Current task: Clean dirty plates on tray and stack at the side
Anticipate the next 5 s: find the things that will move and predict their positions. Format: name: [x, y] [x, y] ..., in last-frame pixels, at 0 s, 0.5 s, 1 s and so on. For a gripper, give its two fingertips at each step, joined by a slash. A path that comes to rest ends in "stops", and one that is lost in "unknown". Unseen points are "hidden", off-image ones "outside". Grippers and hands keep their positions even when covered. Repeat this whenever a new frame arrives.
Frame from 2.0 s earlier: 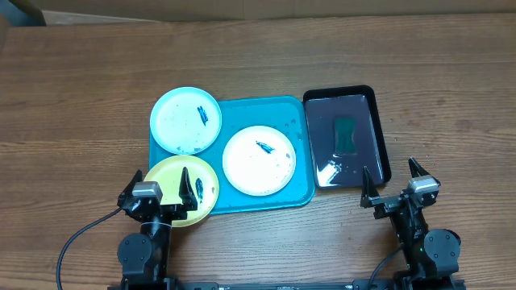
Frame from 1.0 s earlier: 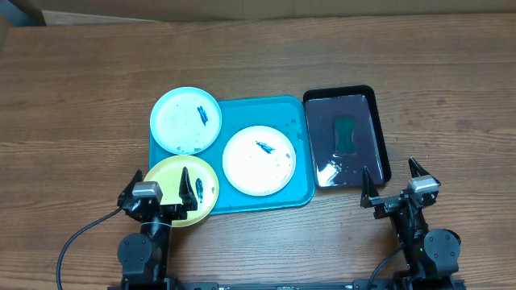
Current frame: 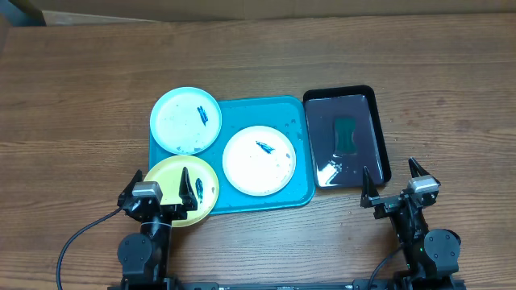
robot's left gripper: [142, 172]/[184, 169] [142, 172]/[183, 169] [141, 172]/[182, 168] [146, 170]/[188, 169] [124, 161]/[174, 160] [174, 145]/[187, 141] [203, 168]/[217, 165] [215, 177]/[223, 174] [220, 179]/[227, 174] [227, 183]/[239, 176] [230, 187]/[239, 181]

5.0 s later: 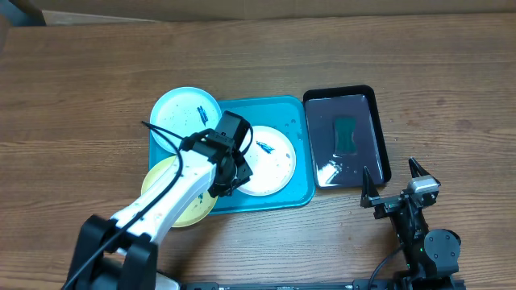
robot's left gripper: [229, 186]/[239, 180] [232, 187]/[238, 183] [234, 188]/[239, 186] [232, 189]/[237, 186] [231, 190]/[234, 189] [225, 180]/[226, 180] [217, 167]/[221, 165] [221, 164]/[226, 162] [221, 165]/[228, 162] [221, 165]/[226, 163] [221, 167]/[224, 166]
robot's right gripper: [365, 169]/[408, 160] [365, 169]/[408, 160] [365, 169]/[408, 160] [365, 169]/[408, 160] [365, 169]/[408, 160] [365, 169]/[408, 160] [365, 169]/[408, 160] [365, 169]/[408, 160] [367, 168]/[411, 158] [377, 142]/[426, 135] [359, 139]/[402, 132]

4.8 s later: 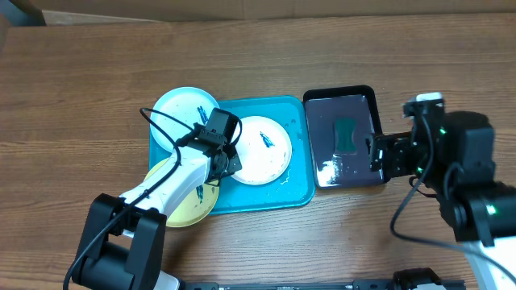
robot's left gripper: [221, 168]/[225, 166] [224, 166]/[224, 166] [226, 162]/[232, 160] [225, 166]/[235, 163] [218, 166]/[228, 163] stops
robot's right gripper: [365, 138]/[410, 130] [354, 141]/[384, 137] [349, 139]/[376, 139] [336, 145]/[360, 143] [335, 139]/[360, 137] [340, 151]/[354, 150] [344, 163]/[351, 163] [333, 152]/[358, 151] [333, 149]/[354, 148] [333, 148]/[353, 146] [334, 138]/[351, 137]

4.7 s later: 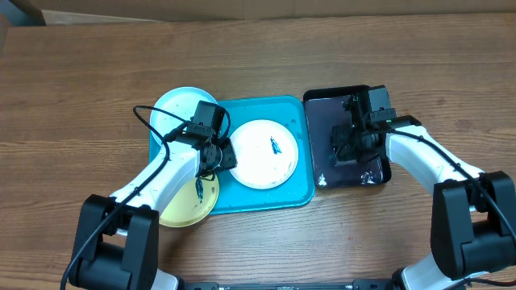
robot's right gripper: [333, 142]/[354, 141] [340, 139]/[346, 138] [338, 135]/[347, 135] [326, 129]/[360, 127] [339, 132]/[357, 133] [333, 139]/[353, 138] [335, 144]/[355, 143] [334, 146]/[354, 146] [335, 146]/[350, 146] [346, 144]/[347, 144] [350, 137]/[350, 137]

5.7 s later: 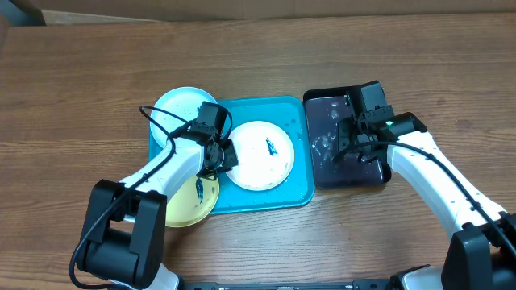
green sponge: [347, 135] [347, 135] [345, 138] [345, 126] [309, 123] [274, 134] [270, 141] [264, 151] [280, 140] [326, 123] [349, 137]
robot's right gripper: [350, 138]/[350, 138] [350, 139]/[351, 139] [348, 141]/[348, 141] [348, 148]/[349, 148] [299, 114]/[299, 114] [279, 132]/[279, 132] [279, 139]/[280, 138] [267, 151]/[267, 151] [255, 148]/[255, 148] [340, 121]/[340, 121] [338, 138]/[361, 138]

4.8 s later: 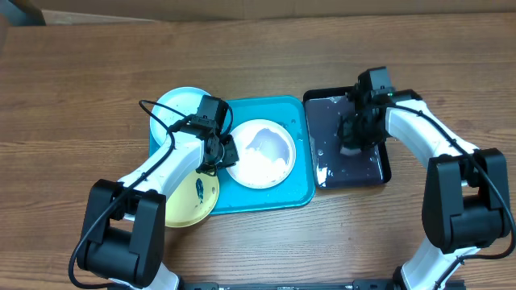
white plate: [260, 154] [262, 154] [265, 155] [285, 139] [309, 118] [348, 112] [351, 115] [325, 131] [184, 88] [99, 110] [85, 136]
robot's left gripper: [220, 163]/[230, 159] [222, 163]/[230, 161] [231, 162]/[231, 162] [227, 125]/[227, 125] [265, 110]/[265, 110] [310, 111]/[311, 111] [325, 111]/[325, 111] [302, 123]/[302, 123] [160, 96]/[160, 96] [41, 150]/[41, 150] [63, 170]/[70, 154]
robot's right gripper: [348, 137]/[348, 137] [345, 116]/[374, 118] [406, 101]/[441, 117] [412, 102]/[447, 119] stops

